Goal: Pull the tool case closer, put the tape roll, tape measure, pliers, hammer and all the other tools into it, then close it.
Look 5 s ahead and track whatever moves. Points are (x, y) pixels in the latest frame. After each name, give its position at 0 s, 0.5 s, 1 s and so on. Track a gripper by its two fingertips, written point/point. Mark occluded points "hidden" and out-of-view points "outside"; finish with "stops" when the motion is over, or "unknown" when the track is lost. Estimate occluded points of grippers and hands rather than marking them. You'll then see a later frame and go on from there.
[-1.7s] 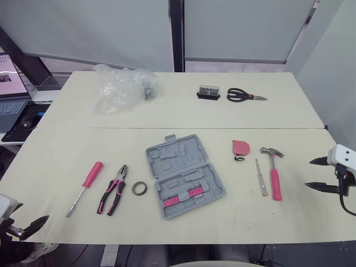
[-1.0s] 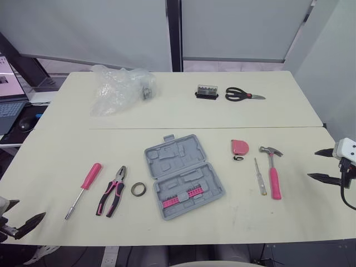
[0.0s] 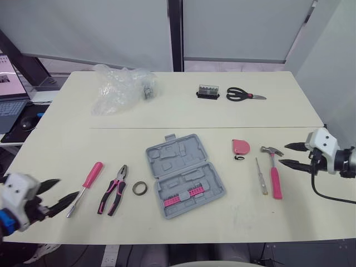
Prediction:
grey plastic tool case: (184, 176) (184, 176) (184, 176) (183, 175) (185, 179) (189, 191) (191, 202) (187, 208) (186, 211) stops
left gripper: (61, 180)/(80, 191) (104, 180)/(114, 187) (147, 180)/(148, 182) (152, 177)/(152, 179) (156, 179)/(156, 182) (160, 188)/(160, 190) (162, 197)/(161, 199) (159, 202)/(157, 204) (157, 205)/(156, 207) (157, 207)/(155, 208) (139, 194)/(139, 196)
right gripper: (284, 146)/(278, 160) (252, 151)/(249, 159) (219, 156)/(220, 158) (210, 158)/(211, 159) (208, 165)/(209, 166) (215, 180)/(215, 182) (219, 195)/(220, 196) (216, 201)/(217, 203) (215, 205)/(215, 207) (216, 207)/(217, 209) (235, 198)/(236, 200)

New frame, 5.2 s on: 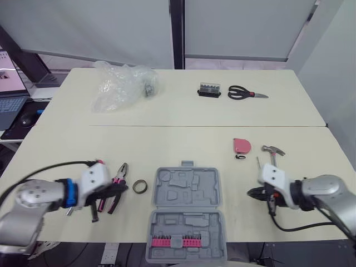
black tape roll: (140, 186) (140, 186) (140, 186) (140, 186) (140, 186) (140, 186) (137, 186) (139, 187) (157, 174) (161, 174) (163, 174)
left gripper: (127, 186)/(128, 188) (49, 194)/(68, 206) (41, 190)/(62, 205) (104, 181)/(112, 205) (127, 182)/(130, 205) (136, 185)/(137, 204) (140, 186)/(144, 198) (142, 189)/(144, 192) (160, 175)/(162, 179) (163, 175)/(165, 179) (166, 176)/(167, 179)
right gripper: (247, 192)/(248, 194) (289, 169)/(284, 185) (298, 161)/(291, 184) (248, 162)/(247, 191) (232, 163)/(232, 193) (229, 164)/(228, 194) (228, 165)/(225, 194) stops

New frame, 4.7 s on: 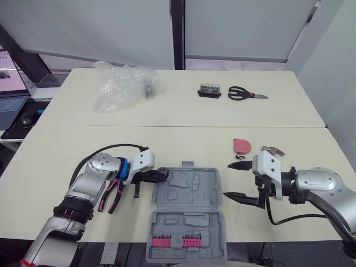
left gripper: (165, 175)/(166, 179) (167, 176)/(168, 180) (169, 176)/(170, 180) (170, 171)/(169, 183) (164, 167)/(164, 184) (169, 171)/(169, 178) (171, 171)/(170, 179) (170, 172)/(169, 180) (115, 156)/(118, 162) (44, 200)/(66, 210) (74, 179)/(92, 194)
right gripper: (227, 166)/(222, 193) (227, 167)/(223, 194) (228, 169)/(223, 195) (228, 169)/(223, 196) (226, 169)/(222, 195) (225, 167)/(220, 194) (223, 164)/(217, 191) (221, 161)/(215, 188) (268, 142)/(255, 164) (301, 174)/(287, 192) (278, 166)/(264, 184)

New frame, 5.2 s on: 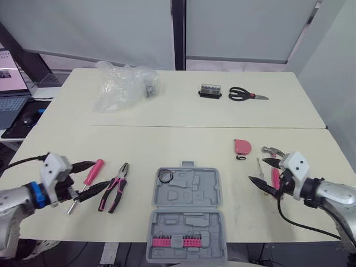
pink tape measure: (241, 147) (241, 147) (241, 147) (241, 147) (241, 147) (242, 149) (242, 151) (242, 151) (244, 175) (247, 199) (246, 207)
left gripper: (96, 163)/(111, 181) (161, 147)/(166, 175) (170, 148)/(175, 176) (177, 148)/(182, 177) (178, 152)/(183, 180) (178, 156)/(182, 185) (179, 157)/(183, 186) (180, 157)/(185, 186) (181, 174)/(183, 207) (181, 191)/(181, 228) (181, 194)/(181, 232)
right gripper: (262, 159)/(248, 176) (236, 155)/(224, 159) (238, 155)/(225, 159) (240, 152)/(228, 156) (241, 151)/(235, 153) (242, 155)/(238, 157) (243, 158)/(239, 160) (243, 156)/(240, 159) (246, 182)/(242, 184) (249, 208)/(245, 210) (251, 206)/(248, 216)

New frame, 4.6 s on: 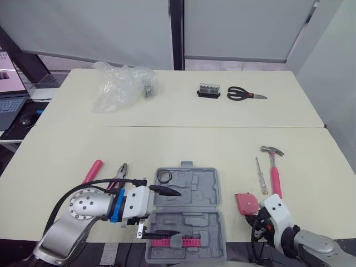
pink tape measure: (247, 204) (246, 208) (245, 212) (244, 215) (244, 215) (242, 211) (235, 191) (226, 182) (216, 179) (207, 177) (207, 177)
left gripper: (181, 195)/(180, 233) (182, 194)/(181, 232) (182, 193)/(181, 231) (183, 193)/(182, 231) (187, 197)/(184, 237) (184, 194)/(183, 233) (170, 183)/(171, 218) (166, 176)/(169, 208) (170, 172)/(174, 203) (173, 168)/(178, 198) (171, 168)/(177, 198)
right gripper: (249, 213)/(245, 215) (251, 204)/(249, 216) (253, 196)/(252, 217) (252, 191)/(254, 220) (241, 201)/(248, 230) (238, 199)/(244, 226) (231, 180)/(234, 204) (222, 170)/(224, 193) (212, 168)/(213, 189) (204, 165)/(206, 186) (204, 162)/(207, 186)

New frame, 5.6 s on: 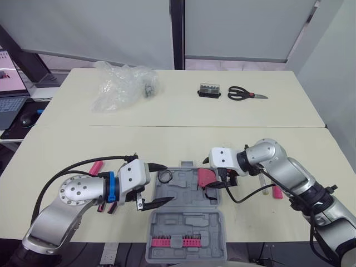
pink tape measure: (207, 177) (207, 177) (207, 177) (207, 177) (207, 178) (213, 180) (228, 185) (238, 188) stops
left gripper: (167, 168)/(174, 197) (165, 166)/(172, 195) (165, 166)/(172, 195) (165, 167)/(172, 196) (165, 168)/(172, 196) (166, 170)/(173, 199) (170, 174)/(175, 205) (172, 177)/(176, 210) stops
right gripper: (202, 163)/(206, 186) (202, 166)/(205, 186) (206, 165)/(210, 189) (206, 166)/(209, 189) (204, 167)/(206, 189) (209, 170)/(210, 191) (225, 174)/(225, 195) (234, 177)/(233, 198) stops

